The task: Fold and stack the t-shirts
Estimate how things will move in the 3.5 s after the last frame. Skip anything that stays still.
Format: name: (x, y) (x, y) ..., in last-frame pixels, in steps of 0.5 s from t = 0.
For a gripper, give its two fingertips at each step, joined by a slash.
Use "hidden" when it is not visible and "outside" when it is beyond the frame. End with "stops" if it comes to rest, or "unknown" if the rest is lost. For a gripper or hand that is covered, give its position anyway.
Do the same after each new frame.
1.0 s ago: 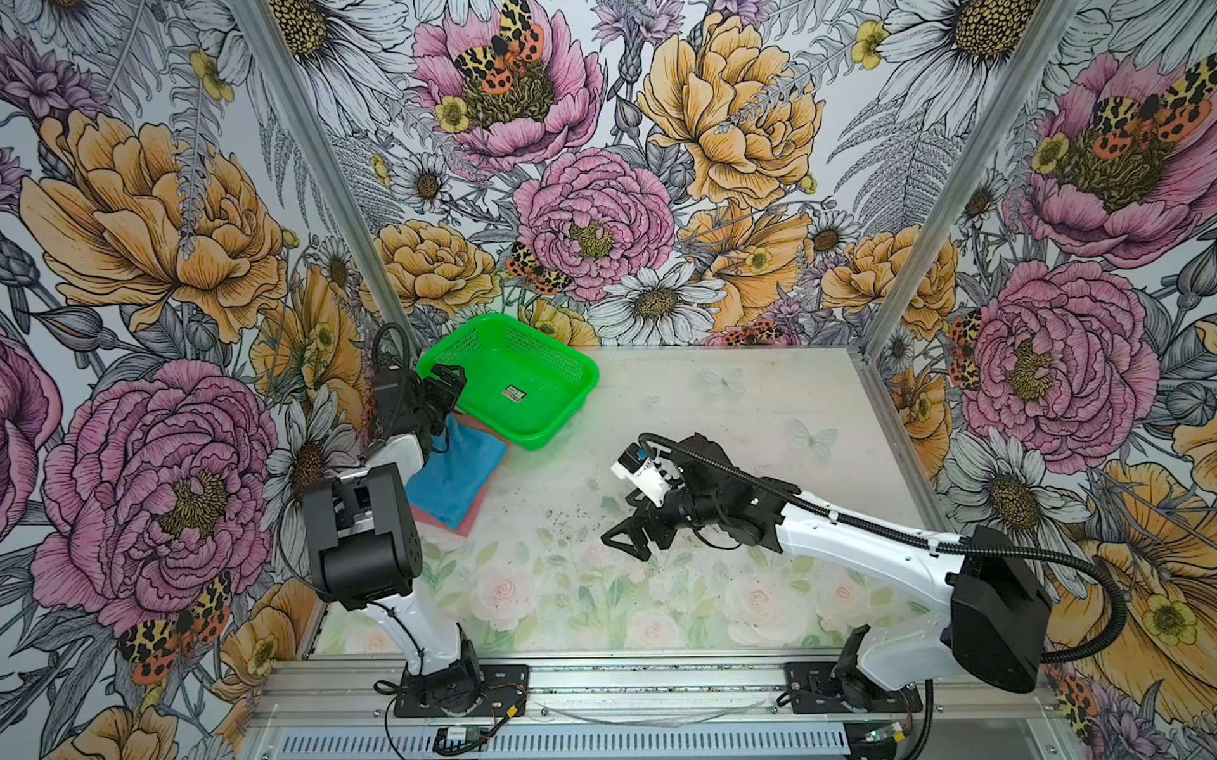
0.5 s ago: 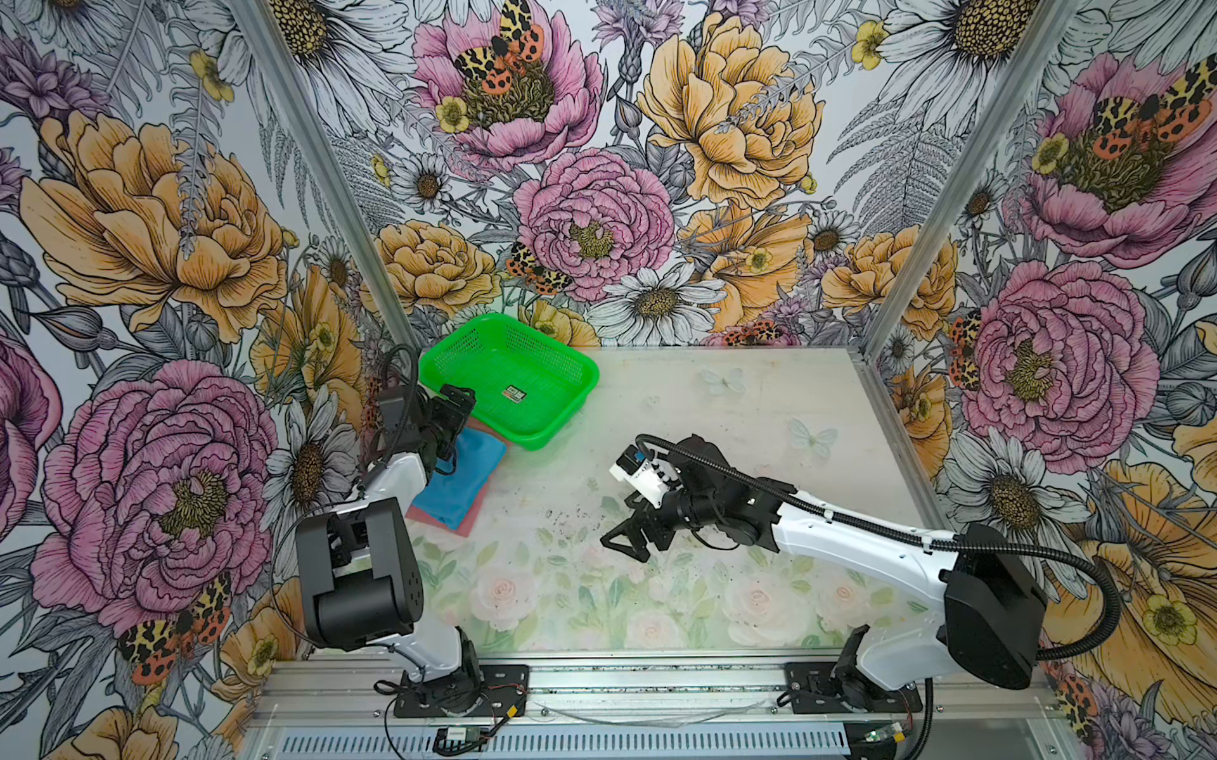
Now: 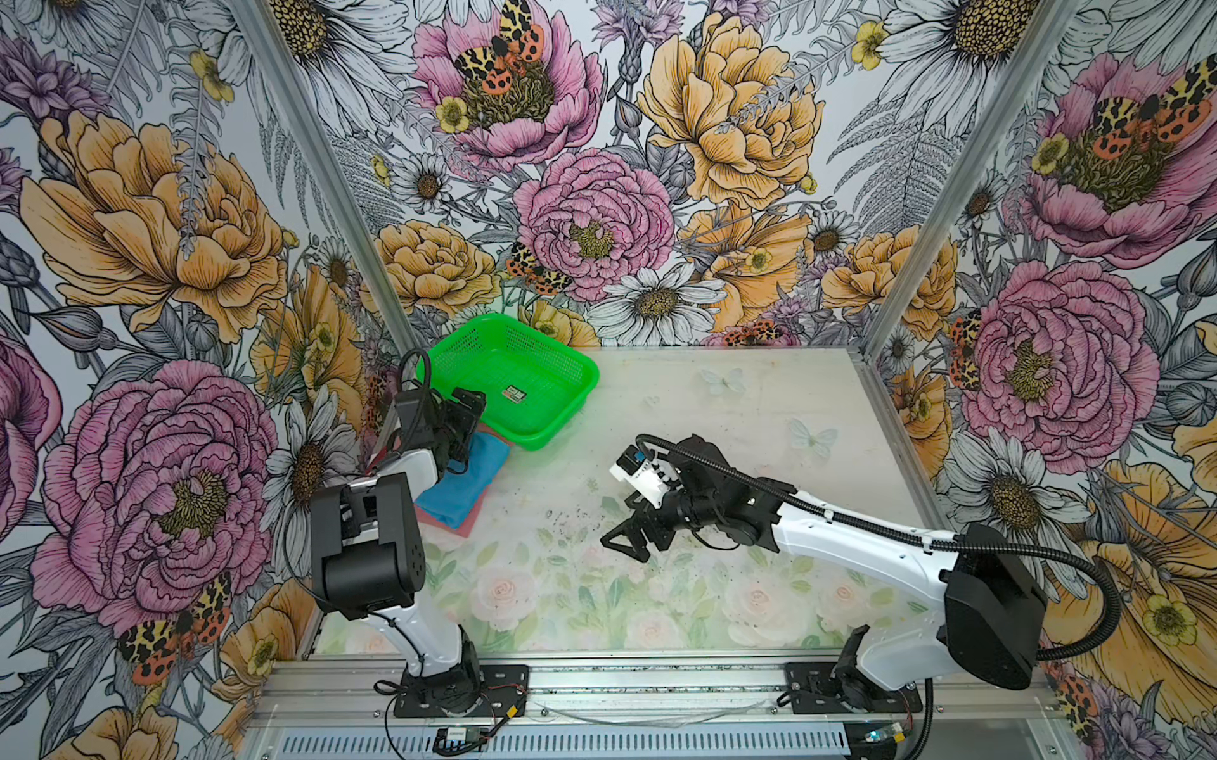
left gripper: (483, 397)/(460, 391) (454, 406)/(433, 401) (438, 412)/(418, 403) (486, 403)/(466, 385) (494, 444)/(440, 448) (494, 456)/(430, 469) (497, 454)/(435, 463) (508, 448)/(447, 452)
right gripper: (601, 541)/(645, 560) (599, 545)/(643, 563) (600, 543)/(643, 562) (637, 508)/(677, 533) (733, 466)/(769, 460) (786, 448)/(832, 437) (788, 458)/(837, 449) (793, 452)/(840, 445)

